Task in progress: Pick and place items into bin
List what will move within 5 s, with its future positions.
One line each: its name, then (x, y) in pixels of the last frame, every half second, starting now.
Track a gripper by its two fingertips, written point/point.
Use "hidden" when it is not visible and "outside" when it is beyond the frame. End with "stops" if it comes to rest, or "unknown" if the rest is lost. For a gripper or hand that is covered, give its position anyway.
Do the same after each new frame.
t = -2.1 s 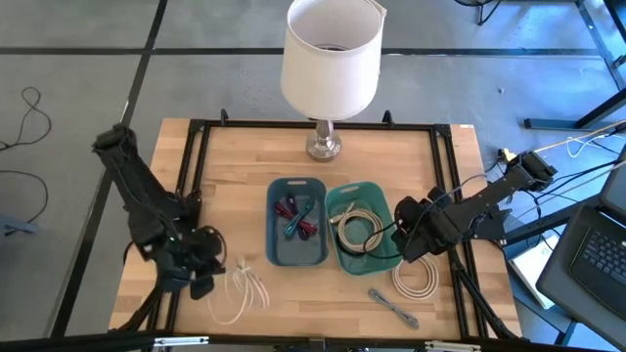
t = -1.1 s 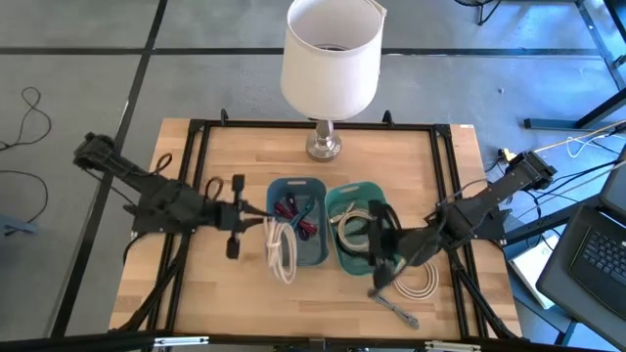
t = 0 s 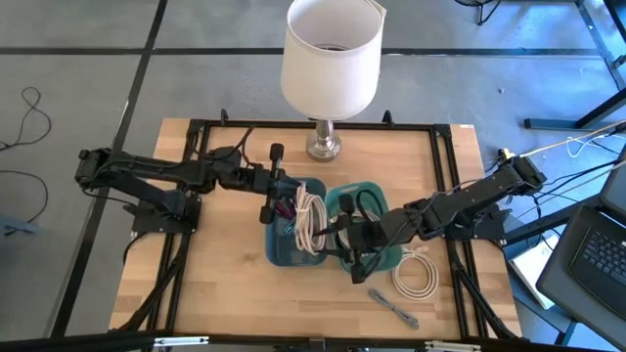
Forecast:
white coiled cable: (310, 220) (309, 222) (308, 222) (307, 220) (309, 218) (319, 216) (333, 215) (347, 214) (351, 214) (351, 214) (355, 218)
robot's left gripper: (308, 189)/(308, 189) (308, 190)/(308, 191) (308, 191)/(308, 191) (308, 191)/(308, 192) (309, 185)/(307, 198) (290, 180)/(289, 197) (266, 182)/(266, 199) stops
robot's right gripper: (314, 250)/(312, 235) (311, 254)/(308, 240) (304, 252)/(300, 234) (301, 244)/(300, 242) (301, 242)/(301, 241) (326, 227)/(326, 226) (360, 221)/(360, 220) (359, 229)/(359, 228) (362, 237)/(362, 236) (359, 227)/(359, 226) (367, 240)/(367, 240)

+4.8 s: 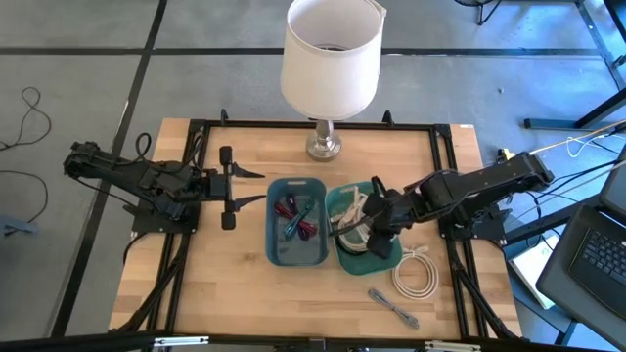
robot's left gripper: (265, 177)/(266, 195) (265, 177)/(266, 195) (266, 178)/(266, 195) (266, 179)/(266, 196) (266, 178)/(266, 196) (265, 182)/(265, 199) (265, 182)/(265, 199) (265, 182)/(265, 199) (265, 191)/(264, 207) stops
robot's right gripper: (369, 233)/(369, 232) (361, 248)/(362, 248) (356, 241)/(356, 240) (357, 242)/(357, 241) (352, 239)/(355, 228) (375, 257)/(378, 243) (402, 280)/(410, 268) (401, 293)/(410, 283) (399, 288)/(408, 280) (394, 292)/(403, 284) (393, 291)/(403, 284)

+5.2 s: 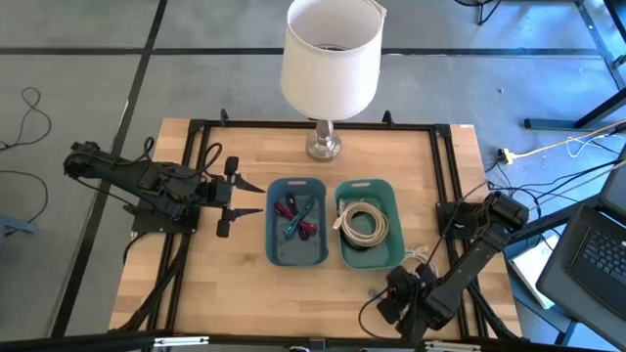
robot's right gripper: (390, 290)/(397, 284) (399, 303)/(406, 297) (409, 298)/(416, 292) (411, 297)/(417, 291) (407, 302)/(415, 294) (404, 299)/(415, 287) (410, 293)/(410, 293) (418, 293)/(418, 293) (411, 294)/(412, 292) (422, 307)/(435, 294) (416, 307)/(428, 295)

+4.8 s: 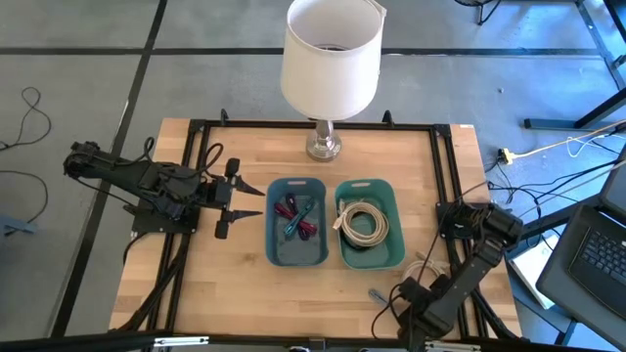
white coiled cable: (424, 281) (424, 283) (424, 283) (426, 281) (428, 280) (411, 270) (382, 254) (358, 201) (357, 207) (356, 214) (356, 217)
robot's right gripper: (420, 308)/(434, 295) (407, 308)/(419, 296) (402, 305)/(414, 293) (401, 302)/(412, 292) (412, 291)/(413, 290) (413, 297)/(414, 296) (373, 278)/(373, 277) (349, 226)/(350, 225) (350, 231)/(351, 230) (351, 238)/(351, 237) (349, 240)/(355, 226)

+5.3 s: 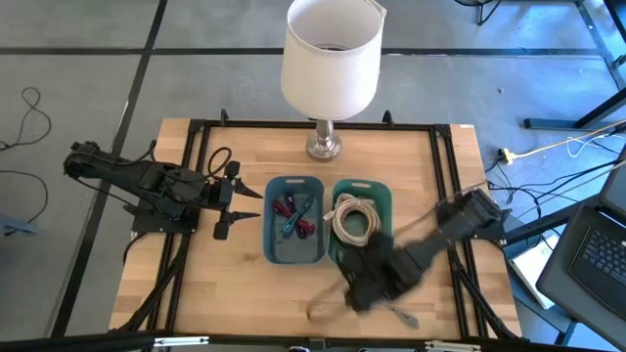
grey bundled cable: (393, 308) (393, 308) (393, 308) (394, 308) (390, 302) (380, 291) (344, 263) (308, 237) (301, 232) (294, 227) (292, 228)
robot's left gripper: (263, 198)/(260, 214) (264, 198)/(261, 214) (264, 198)/(261, 214) (264, 198)/(261, 214) (264, 198)/(261, 214) (264, 198)/(261, 214) (271, 225)/(261, 242) (287, 233)/(278, 250) (291, 226)/(283, 244) (296, 204)/(294, 223) (295, 215)/(290, 233)
robot's right gripper: (354, 274)/(360, 257) (388, 320)/(397, 305) (396, 315)/(405, 303) (387, 316)/(396, 304) (399, 303)/(400, 302) (388, 296)/(389, 294) (336, 237)/(337, 235) (304, 233)/(304, 231) (293, 230)/(293, 228) stops

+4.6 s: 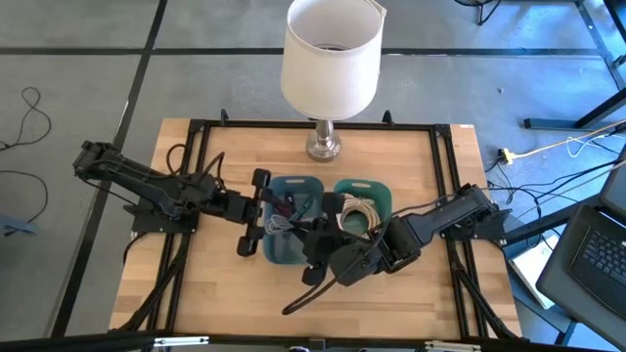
grey bundled cable: (292, 226) (292, 229) (288, 227) (285, 225) (287, 222) (290, 216) (293, 211) (295, 211) (296, 211) hidden hidden
blue plastic bin: (293, 220) (293, 220) (293, 220) (292, 220) (293, 220) (293, 220) (293, 220) (293, 220) (293, 218) (294, 212) (296, 207)
robot's left gripper: (296, 206)/(293, 224) (293, 217)/(287, 235) (290, 222)/(283, 240) (289, 228)/(288, 230) (289, 231)/(288, 233) (308, 205)/(307, 206) (305, 205)/(305, 207) (290, 227)/(290, 228) (293, 222)/(292, 223) (291, 225)/(291, 226) (299, 219)/(297, 223)
robot's right gripper: (290, 229)/(291, 227) (291, 231)/(292, 229) (290, 223)/(290, 221) (286, 221)/(286, 219) (302, 228)/(308, 204) (346, 259)/(355, 234) (352, 267)/(359, 245) stops

